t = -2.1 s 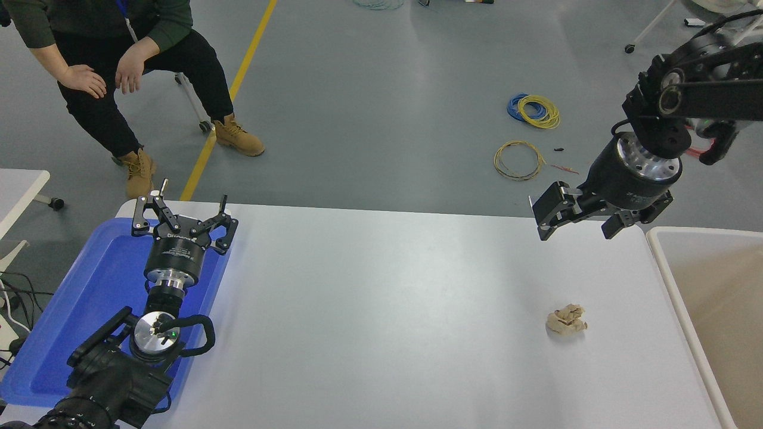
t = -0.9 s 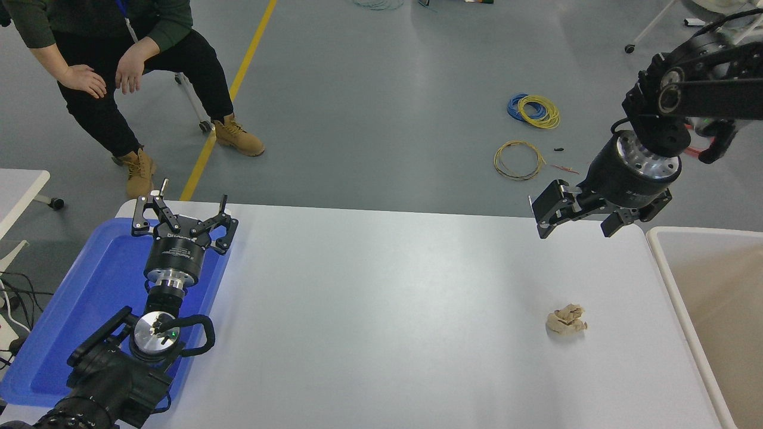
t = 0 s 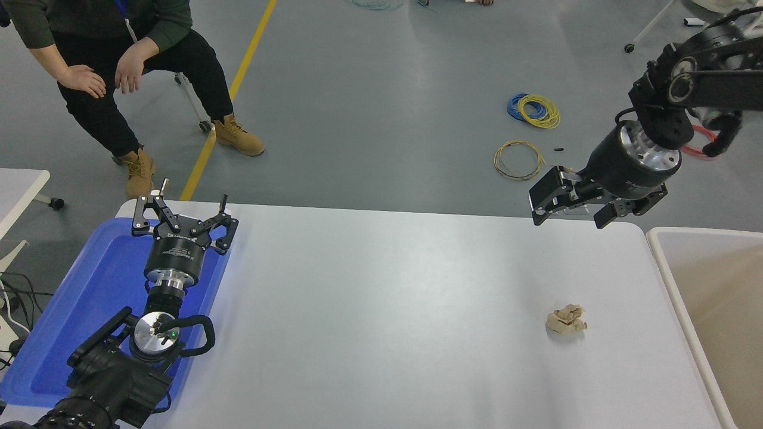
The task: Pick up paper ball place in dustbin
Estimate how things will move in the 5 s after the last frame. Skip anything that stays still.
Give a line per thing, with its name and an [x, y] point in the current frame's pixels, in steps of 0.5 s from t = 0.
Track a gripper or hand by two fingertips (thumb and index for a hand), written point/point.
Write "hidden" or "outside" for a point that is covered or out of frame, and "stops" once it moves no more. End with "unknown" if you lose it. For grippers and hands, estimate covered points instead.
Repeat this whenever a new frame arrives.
crumpled brown paper ball: [566, 321] [566, 321] [566, 321] [566, 321] [566, 321] [566, 321] [566, 321] [563, 321] [569, 308] [609, 257] [648, 197]
robot's right gripper: [539, 218]/[596, 222] [575, 209]/[634, 214] [594, 243]/[650, 252] [581, 261]/[632, 272] [566, 284]/[614, 294] [553, 301]/[599, 309] [554, 310]/[599, 318] [561, 319]/[567, 320] [567, 305]/[567, 305] [606, 258]/[606, 258] [654, 175]/[654, 175]

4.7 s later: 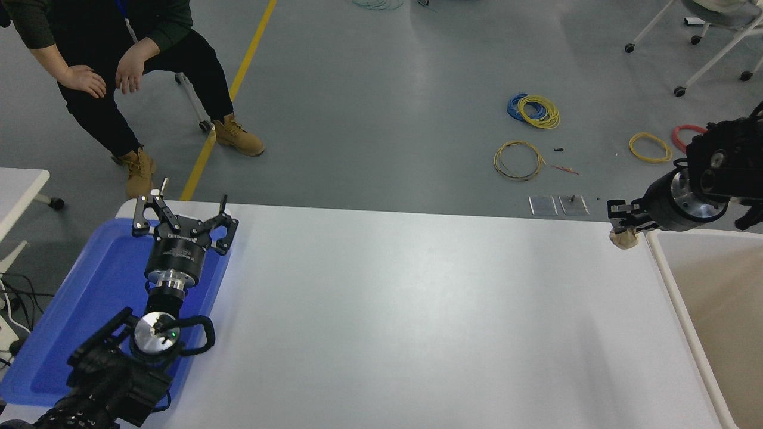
crumpled brown paper ball: [624, 236] [662, 175] [671, 167] [728, 164] hidden hidden hidden hidden hidden hidden hidden
human hand on the left: [95, 70]/[105, 91] [95, 70]/[105, 91] [95, 70]/[105, 91] [97, 72]/[106, 92] [95, 70]/[105, 91] [95, 70]/[105, 91] [95, 70]/[105, 91] [95, 70]/[105, 91] [95, 70]/[105, 91] [100, 69]/[111, 91] [157, 74]/[159, 94]
human hand on the right: [118, 86]/[124, 93] [118, 86]/[124, 93] [118, 86]/[124, 93] [119, 87]/[125, 94] [118, 86]/[124, 93] [118, 86]/[124, 93] [118, 86]/[124, 93] [118, 86]/[124, 93] [118, 86]/[124, 93] [123, 88]/[130, 96] [175, 74]/[181, 85]
robot's right gripper: [626, 225]/[626, 225] [665, 162]/[665, 162] [674, 154]/[674, 154] [748, 154]/[748, 154] outside outside outside outside outside [730, 188]/[743, 232] [709, 116]/[673, 158]

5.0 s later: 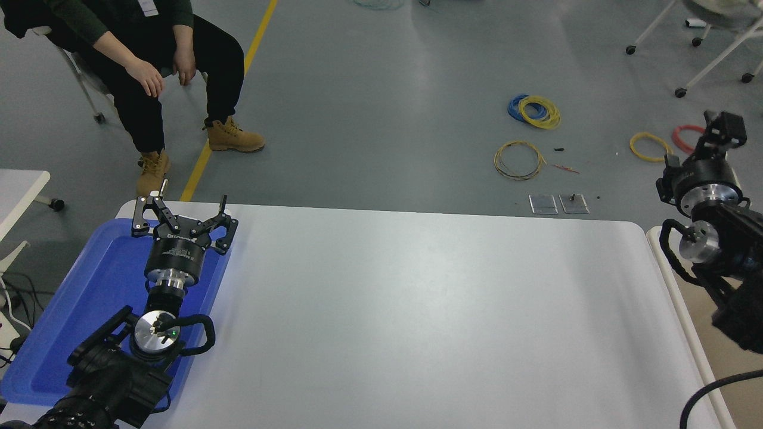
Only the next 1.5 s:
human hand on the left: [159, 74]/[160, 94] [204, 57]/[204, 74] [232, 66]/[236, 86] [261, 72]/[266, 88]
human hand on the right: [176, 74]/[182, 85] [198, 68]/[202, 77] [226, 79]/[232, 90] [265, 76]/[271, 87]
robot's right gripper: [709, 115]/[673, 157] [719, 122]/[658, 149] [687, 170]/[630, 192] [661, 184]/[610, 208]

